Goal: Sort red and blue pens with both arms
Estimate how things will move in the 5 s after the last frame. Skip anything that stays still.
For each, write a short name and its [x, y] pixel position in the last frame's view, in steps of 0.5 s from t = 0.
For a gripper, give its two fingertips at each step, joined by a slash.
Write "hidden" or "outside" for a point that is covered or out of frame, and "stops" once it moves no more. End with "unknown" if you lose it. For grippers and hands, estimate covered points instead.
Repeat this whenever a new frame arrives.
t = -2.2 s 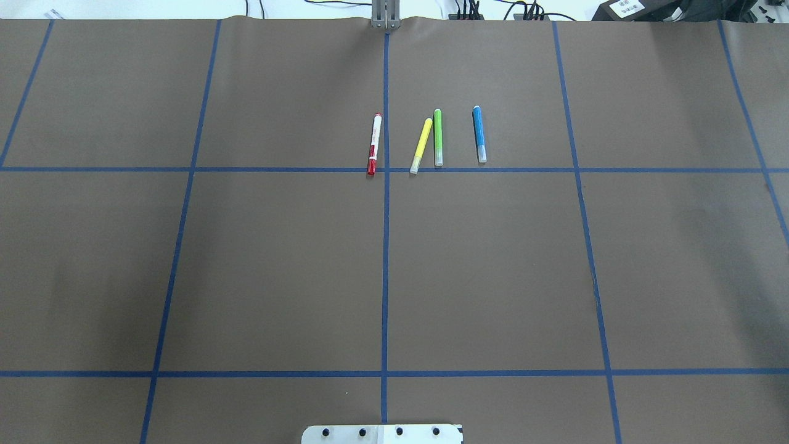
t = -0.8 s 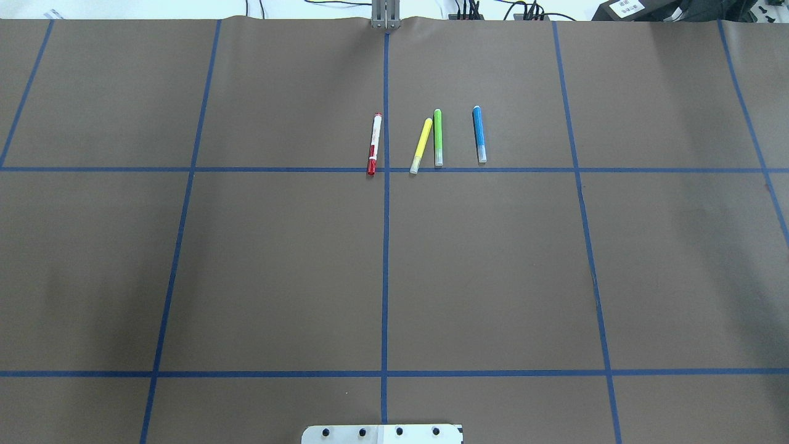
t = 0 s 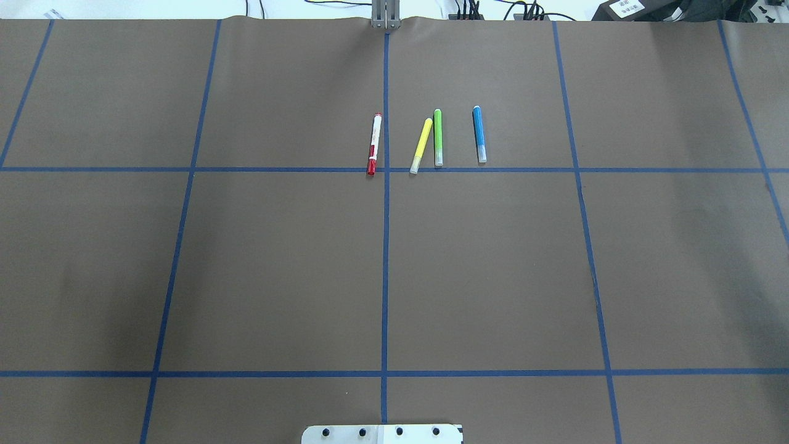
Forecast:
red and white marker: [374, 144] [374, 144] [374, 144] [374, 144] [374, 144] [374, 144] [374, 144] [374, 144] [372, 141] [324, 130] hidden
robot's left gripper: outside outside [4, 151]/[45, 155] [169, 148]/[214, 155] [281, 155]/[323, 162] [332, 155]/[373, 161] [346, 156]/[382, 164] [354, 162]/[386, 170] [364, 166]/[374, 169] [336, 151]/[343, 152] [217, 138]/[225, 138]
robot's right gripper: [787, 214]/outside [779, 215]/outside [771, 218]/outside [769, 216]/outside [767, 213]/outside [765, 214]/outside [761, 218]/outside [757, 222]/outside [755, 223]/outside stops

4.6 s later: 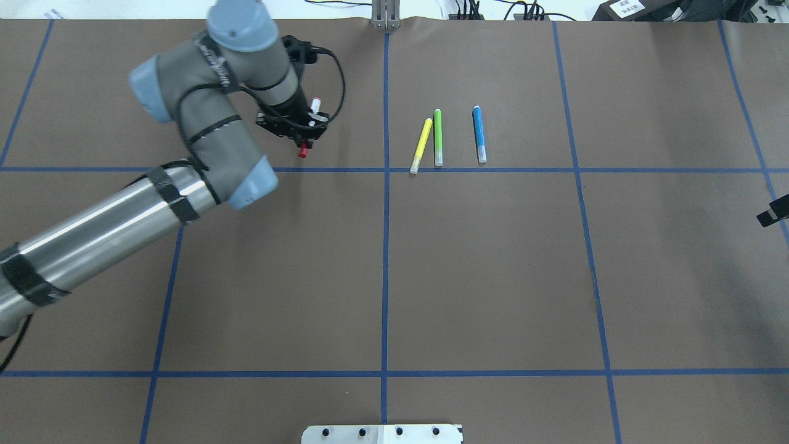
robot's left gripper: [309, 149]/[316, 150] [184, 132]/[191, 131] [29, 136]/[38, 136] outside outside outside outside outside outside outside outside
robot's right gripper: [754, 225]/outside [750, 227]/[786, 219] [746, 228]/[782, 220] [726, 216]/[763, 210] [666, 197]/[705, 198] [632, 194]/[672, 196] [573, 188]/[616, 192] [530, 186]/[573, 191] [507, 183]/[551, 187] [501, 180]/[545, 184] [498, 177]/[542, 181]

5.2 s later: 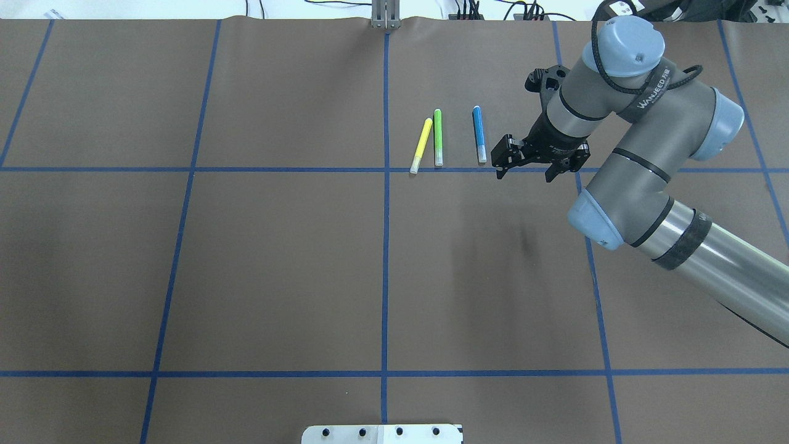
blue marker: [480, 134] [480, 134] [480, 134] [480, 134] [480, 134] [480, 134] [480, 134] [480, 134] [497, 126] [524, 113] [539, 106]
robot's right gripper: [498, 177]/[541, 181] [492, 173]/[535, 176] [489, 172]/[531, 174] [483, 168]/[523, 170] [473, 156]/[511, 158] [467, 155]/[502, 156] [466, 158]/[495, 159] [472, 159]/[485, 160] [473, 153]/[480, 153] [489, 140]/[496, 141] [576, 131]/[583, 134]

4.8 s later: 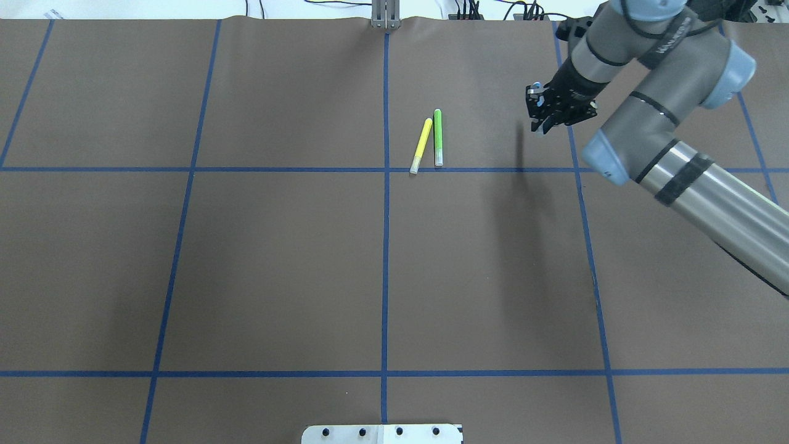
robot's right gripper: [528, 133]/[535, 135] [637, 136]/[645, 139] [749, 169]/[756, 172] outside outside outside outside outside outside outside outside

